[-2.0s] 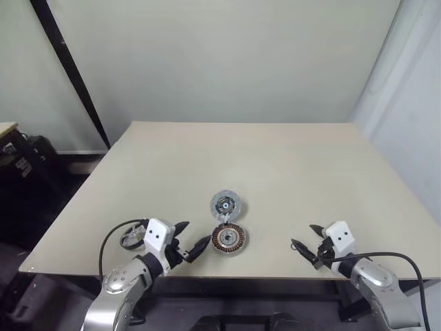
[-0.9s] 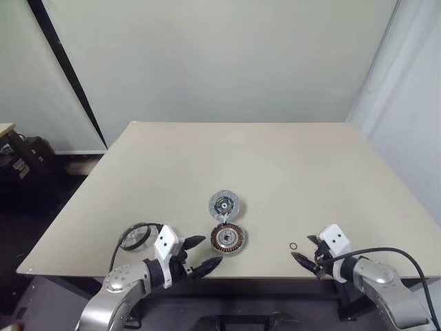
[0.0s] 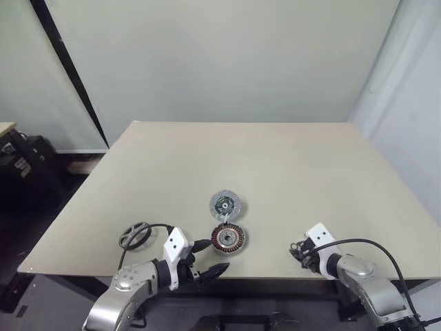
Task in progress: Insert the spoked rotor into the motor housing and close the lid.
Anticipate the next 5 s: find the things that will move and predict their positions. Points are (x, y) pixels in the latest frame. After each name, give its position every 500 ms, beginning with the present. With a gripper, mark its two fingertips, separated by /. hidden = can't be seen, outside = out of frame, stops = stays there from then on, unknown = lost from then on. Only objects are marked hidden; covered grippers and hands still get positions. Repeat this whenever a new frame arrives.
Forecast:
small metal ring washer: (294, 246) (287, 232) (241, 223) (227, 237) stops
left gripper: (212, 241)/(229, 263) (212, 238)/(228, 259) (189, 234)/(207, 252) (184, 237)/(203, 253) (184, 236)/(203, 252) (186, 235)/(205, 252) (187, 235)/(206, 252) (189, 234)/(207, 252) (190, 233)/(209, 250) stops
right gripper: (289, 250)/(295, 244) (284, 235)/(289, 230) (238, 227)/(243, 220) (225, 239)/(228, 234) stops

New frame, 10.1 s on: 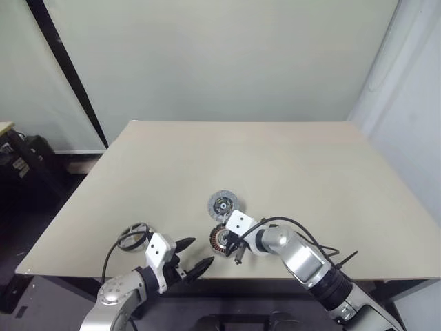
right gripper: (225, 240)/(227, 237) (223, 241)/(226, 237) (223, 240)/(226, 236) (221, 240)/(224, 236) (224, 240)/(227, 236) (228, 232)/(231, 228) (224, 240)/(227, 236) stops

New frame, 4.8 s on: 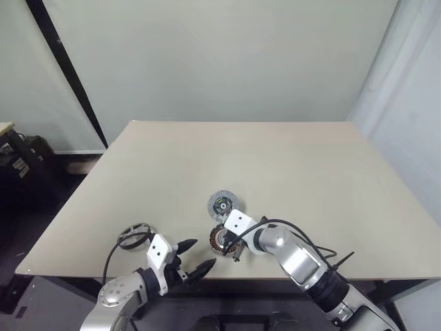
spoked rotor: (134, 236) (134, 236) (134, 236) (134, 236) (134, 236) (135, 235) (139, 230) (185, 224) (216, 223) (227, 231) (227, 237)
left gripper: (198, 239)/(216, 259) (196, 238)/(216, 255) (161, 254)/(182, 251) (149, 248)/(163, 244) (138, 241)/(145, 236) (130, 236)/(134, 231) (127, 236)/(131, 232) (170, 228)/(173, 225) (200, 226)/(203, 223) (213, 232)/(216, 229) (215, 230)/(218, 227)
right gripper: (224, 240)/(227, 237) (219, 240)/(223, 234) (218, 239)/(233, 224) (220, 238)/(235, 219) (222, 236)/(238, 213) (223, 236)/(239, 211) (223, 236)/(240, 211) (239, 245)/(255, 222) (248, 248)/(263, 226) (250, 246)/(267, 226) (252, 246)/(269, 225)

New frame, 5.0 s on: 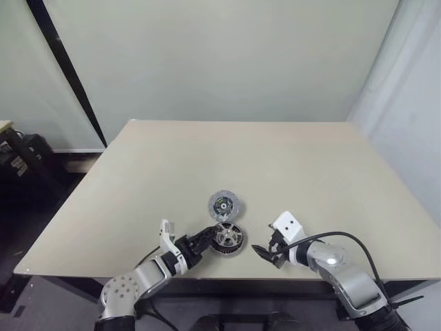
round gray motor lid: (224, 205) (224, 205) (224, 206) (223, 208) (223, 208) (223, 208) (223, 208) (223, 208) (243, 210) (247, 212) (248, 213)
left gripper: (215, 230)/(218, 227) (196, 213)/(212, 211) (179, 203)/(201, 212) (179, 211)/(198, 217) (185, 221)/(189, 220) (189, 229)/(194, 229) (194, 238)/(201, 239) (195, 239)/(202, 240) (194, 239)/(200, 240) (186, 232)/(192, 231) (184, 230)/(189, 229)
right gripper: (252, 246)/(269, 225) (251, 237)/(269, 218) (224, 233)/(237, 224) (229, 243)/(235, 235) (238, 255)/(244, 232) (232, 258)/(242, 231) (225, 260)/(239, 230) (222, 259)/(233, 229) (219, 255)/(233, 228) (215, 254)/(233, 228) (225, 263)/(240, 232)

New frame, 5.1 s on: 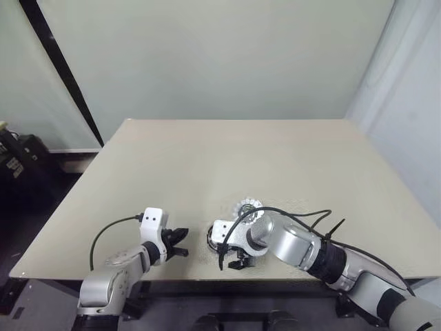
round gray motor lid: (248, 213) (249, 213) (254, 221) (254, 230) (254, 232) (254, 232) (239, 238) (220, 246) stops
left gripper: (183, 230)/(189, 229) (184, 230)/(189, 230) (184, 231)/(189, 231) (184, 230)/(189, 230) (184, 230)/(190, 230) (183, 250)/(190, 250) stops
right gripper: (228, 265)/(241, 233) (223, 267)/(231, 226) (214, 251)/(232, 227) (212, 259)/(227, 231) (201, 259)/(215, 230) (267, 201)/(269, 186) (249, 225)/(254, 207) (215, 248)/(225, 226) (220, 247)/(229, 223) (218, 249)/(227, 225) (215, 250)/(225, 228)

